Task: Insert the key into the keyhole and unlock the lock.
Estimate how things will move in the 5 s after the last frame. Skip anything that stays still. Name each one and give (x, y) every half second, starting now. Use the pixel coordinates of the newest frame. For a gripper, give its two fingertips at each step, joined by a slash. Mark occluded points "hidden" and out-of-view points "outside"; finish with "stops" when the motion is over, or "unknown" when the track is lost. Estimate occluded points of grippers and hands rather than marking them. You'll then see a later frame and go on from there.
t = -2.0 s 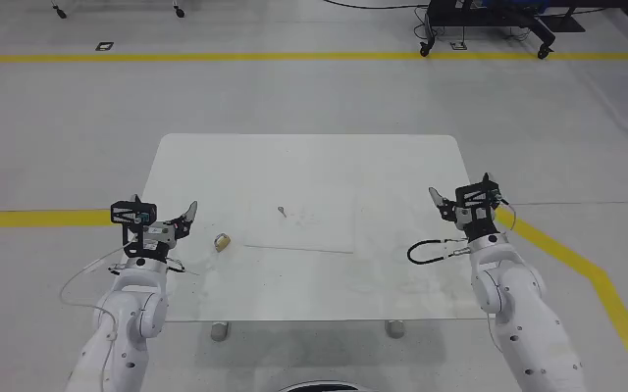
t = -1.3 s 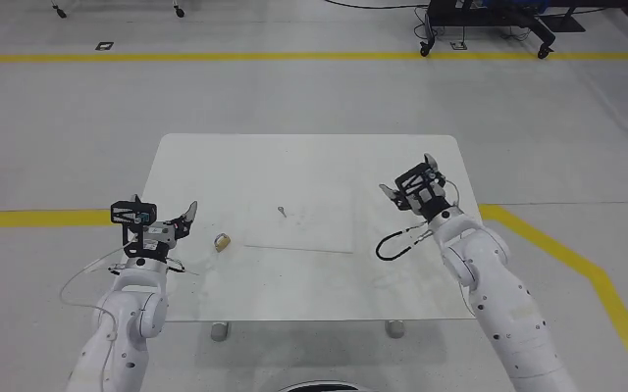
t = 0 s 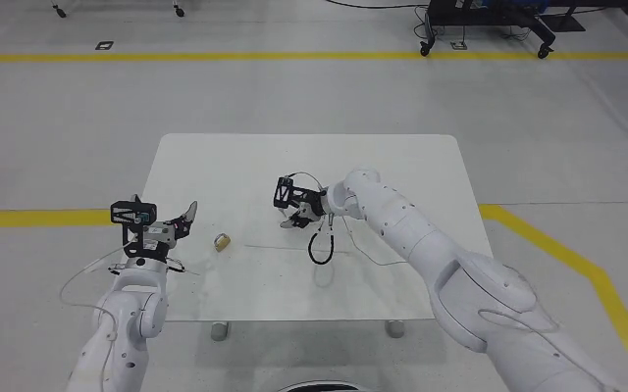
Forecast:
robot's right gripper: (281, 230)/(288, 200) (277, 226)/(287, 195) (277, 225)/(283, 205) (279, 215)/(279, 215) (279, 207)/(279, 207) (285, 205)/(286, 205) (291, 207)/(292, 204) (286, 221)/(299, 180) (283, 220)/(288, 190) (283, 217)/(287, 199) (282, 210)/(289, 181)

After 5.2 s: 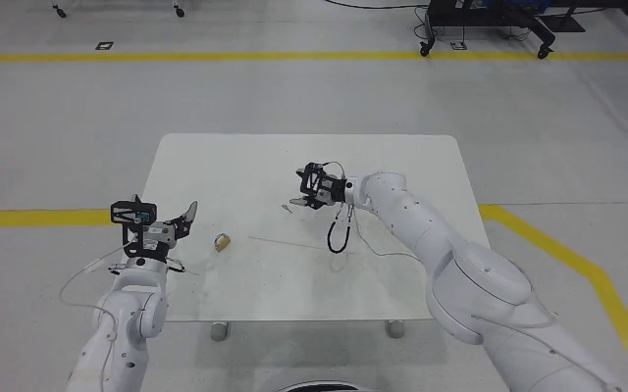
robot's left gripper: (137, 198)/(201, 205) (139, 192)/(207, 203) (226, 184)/(273, 227) (241, 190)/(269, 237) (264, 196)/(278, 227) (259, 180)/(283, 225) (265, 181)/(281, 229) (279, 197)/(284, 216) (286, 209)/(286, 210) (287, 209)/(287, 210) (285, 202)/(285, 203)
robot's right gripper: (290, 206)/(298, 173) (307, 215)/(319, 168) (307, 216)/(320, 167) (307, 216)/(320, 167) (307, 216)/(320, 167) (307, 216)/(320, 167) (318, 217)/(333, 168) (317, 216)/(331, 169) (318, 214)/(332, 168) (319, 215)/(330, 174) (317, 212)/(323, 191)

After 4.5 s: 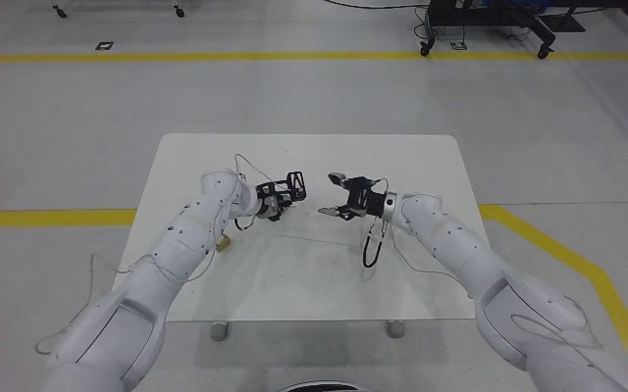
small silver key: (290, 204) (289, 199) (292, 199) (296, 200) (300, 201) (301, 202) (303, 202) (305, 203) (305, 202) (306, 201) (311, 196)
robot's left gripper: (287, 209)/(287, 210) (285, 202)/(285, 203) (285, 203)/(285, 204) (290, 202)/(290, 203) (295, 204)/(295, 204) (298, 206)/(299, 207) (299, 206)/(299, 207) (299, 195)/(302, 218) (285, 166)/(298, 219) (281, 161)/(296, 214) (289, 171)/(299, 224)
robot's right gripper: (319, 215)/(330, 174) (317, 212)/(323, 191) (316, 220)/(326, 193) (313, 221)/(319, 190) (308, 213)/(313, 191) (305, 214)/(309, 195) (306, 206)/(306, 205) (306, 205)/(306, 205) (306, 204)/(306, 204) (306, 205)/(307, 204) (322, 192)/(322, 192)

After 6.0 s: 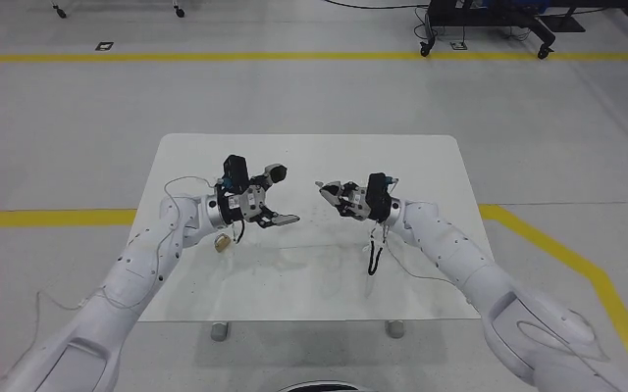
small silver key: (321, 185) (338, 192) (334, 196) (332, 197) (330, 198) (329, 199) (326, 200) stops
robot's left gripper: (286, 170)/(298, 226) (306, 177)/(312, 227) (320, 190)/(321, 220) (324, 194)/(325, 214) (325, 205)/(325, 206) (321, 190)/(322, 220) (323, 205)/(323, 206) stops
robot's right gripper: (319, 190)/(319, 190) (340, 198)/(340, 197) (330, 203)/(330, 203) (328, 204)/(328, 203) (327, 204)/(327, 204) (327, 204)/(327, 203) (324, 205)/(324, 204) (324, 206)/(324, 205) (323, 210)/(325, 198) stops

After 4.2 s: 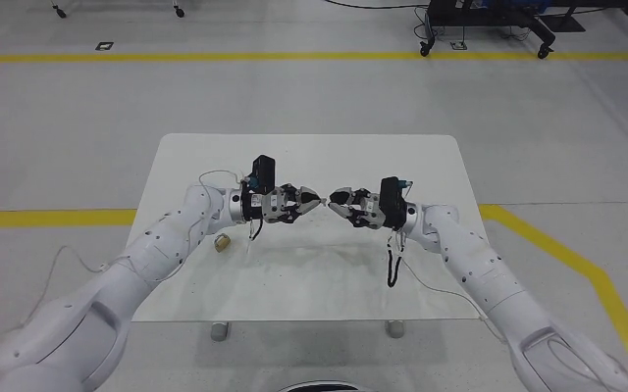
small silver key: (324, 202) (324, 202) (325, 203) (325, 202) (325, 199) (326, 197) (324, 195) (322, 194) (322, 200) (325, 213) (326, 218)
robot's left gripper: (321, 204)/(321, 205) (322, 206)/(322, 207) (322, 206)/(322, 207) (322, 205)/(322, 206) (318, 189)/(319, 219) (322, 201)/(323, 217) (328, 208)/(328, 209) (325, 205)/(325, 205) (308, 206)/(308, 207) (319, 221)/(319, 222) (320, 224)/(320, 225)
robot's right gripper: (327, 206)/(329, 195) (327, 206)/(329, 196) (324, 206)/(325, 196) (323, 202)/(323, 201) (324, 201)/(324, 200) (328, 196)/(328, 196) (327, 199)/(327, 199) (328, 200)/(328, 198) (344, 214)/(358, 176) (330, 222)/(338, 197) (327, 219)/(328, 212)

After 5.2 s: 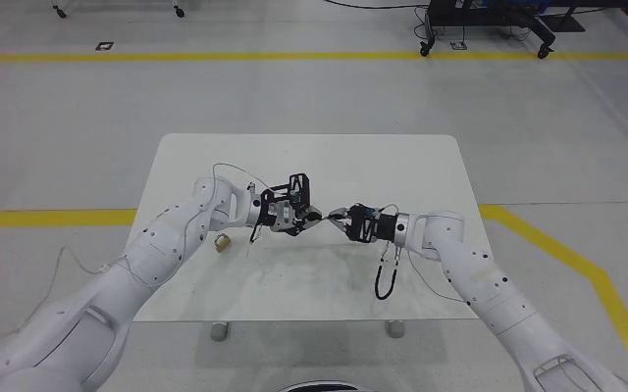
small silver key: (327, 218) (328, 221) (328, 217) (328, 212) (327, 217) (326, 217) (326, 220) (328, 215) (340, 206) stops
robot's left gripper: (321, 225)/(321, 225) (322, 224)/(322, 224) (318, 210)/(319, 228) (315, 197)/(314, 243) (322, 221)/(322, 224) (320, 221)/(320, 222) (321, 224)/(321, 225) (318, 215)/(317, 227) (269, 188)/(272, 242) (238, 194)/(264, 247) (231, 189)/(259, 240)
robot's right gripper: (327, 218)/(327, 217) (327, 223)/(327, 222) (331, 217)/(331, 217) (333, 215)/(333, 214) (326, 221)/(326, 220) (327, 229)/(330, 209) (326, 227)/(328, 214) (327, 220)/(327, 220) (346, 206)/(346, 206) stops

